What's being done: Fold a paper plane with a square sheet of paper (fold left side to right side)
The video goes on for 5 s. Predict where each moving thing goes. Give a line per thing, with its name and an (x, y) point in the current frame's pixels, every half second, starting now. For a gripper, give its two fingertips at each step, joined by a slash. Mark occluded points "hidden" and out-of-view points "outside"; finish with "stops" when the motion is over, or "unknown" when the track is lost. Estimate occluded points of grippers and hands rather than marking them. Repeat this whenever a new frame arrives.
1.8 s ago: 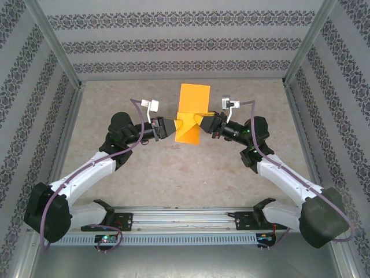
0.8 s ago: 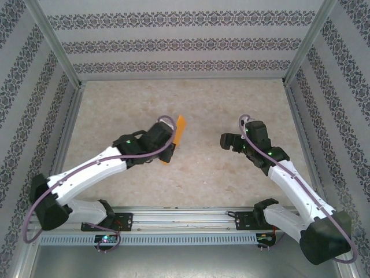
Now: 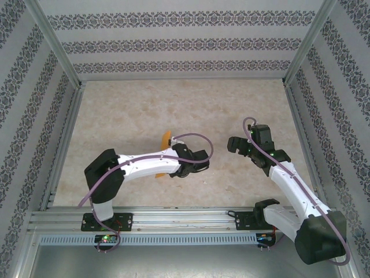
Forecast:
orange sheet of paper: (164, 154) (170, 157) (176, 159) stops
robot's left gripper: (165, 161)/(165, 161) (179, 162)/(180, 162) (184, 164)/(188, 164) (187, 162)/(195, 161) (175, 146)/(182, 145) (164, 149)/(171, 148) (164, 151)/(169, 149) (164, 155)/(169, 153) (165, 163)/(170, 160) stops
robot's right gripper: (232, 142)/(252, 146) (231, 143)/(250, 147) (230, 144)/(248, 149) (229, 145)/(247, 149) (220, 151)/(231, 156) (196, 160)/(196, 160) (188, 160)/(188, 160) stops

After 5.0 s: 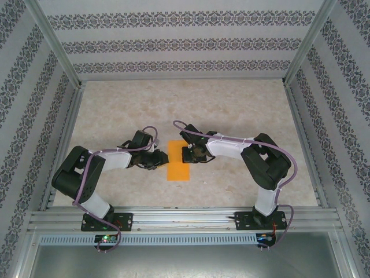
robot's left gripper: (166, 164)/(169, 162) (169, 164)/(172, 162) (168, 157)/(172, 155) (167, 159)/(170, 158) (169, 161)/(173, 160) (169, 162)/(173, 160) (169, 163)/(171, 162) (170, 162)/(170, 162) (172, 163)/(172, 163) stops
robot's right gripper: (188, 160)/(189, 160) (188, 160)/(189, 160) (188, 160)/(189, 160) (188, 160)/(188, 160) (188, 160)/(188, 160) (188, 160)/(188, 160) (188, 160)/(189, 160) (190, 157)/(195, 157) (188, 170)/(199, 162) (180, 188)/(188, 174) (173, 177)/(178, 169)

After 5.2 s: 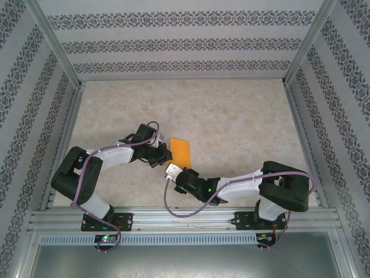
orange sheet of paper: (180, 159) (180, 159) (182, 158) (183, 159) (185, 162) stops
robot's left gripper: (173, 160)/(173, 160) (163, 159)/(168, 156) (172, 152)/(173, 151) (177, 154)/(178, 154) (180, 155)/(180, 155) stops
robot's right gripper: (175, 174)/(176, 172) (179, 171)/(179, 171) (180, 172)/(180, 172) (182, 173)/(182, 173) (184, 172)/(184, 172) (189, 168)/(189, 168) stops

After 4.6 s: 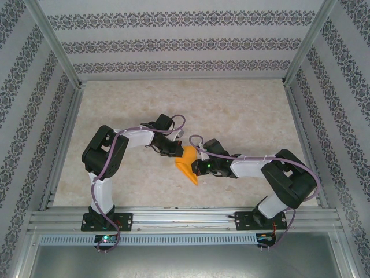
robot's left gripper: (182, 157)/(182, 157) (182, 157)/(182, 157) (182, 157)/(182, 157) (182, 157)/(182, 157) (182, 153)/(184, 153) (177, 155)/(177, 155) (184, 164)/(184, 164) (184, 167)/(184, 167) stops
robot's right gripper: (192, 168)/(192, 168) (192, 168)/(192, 168) (192, 168)/(192, 168) (192, 168)/(192, 168) (191, 168)/(191, 168) (191, 168)/(191, 168) (191, 167)/(191, 167) (190, 167)/(190, 167) (190, 167)/(190, 167) (192, 162)/(197, 162) (192, 174)/(192, 174)

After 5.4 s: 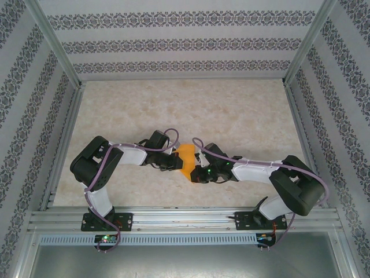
robot's right gripper: (191, 180)/(191, 180) (190, 181)/(190, 181) (190, 182)/(190, 182) (196, 187)/(196, 187) (189, 178)/(189, 178) (191, 180)/(191, 180) stops

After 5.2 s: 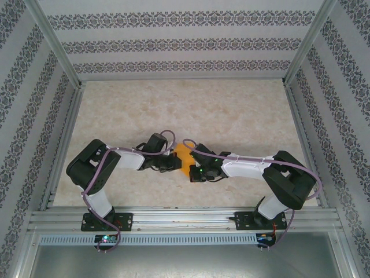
robot's left gripper: (182, 167)/(182, 167) (173, 159)/(174, 159) (172, 155)/(172, 155) (183, 165)/(183, 165) stops
robot's right gripper: (193, 178)/(193, 178) (193, 178)/(194, 178) (194, 178)/(194, 178) (194, 178)/(194, 178) (194, 178)/(194, 178) (194, 177)/(194, 177) (198, 172)/(202, 173) (201, 170)/(201, 170) (194, 174)/(194, 174) (187, 171)/(187, 171) (184, 171)/(184, 171)

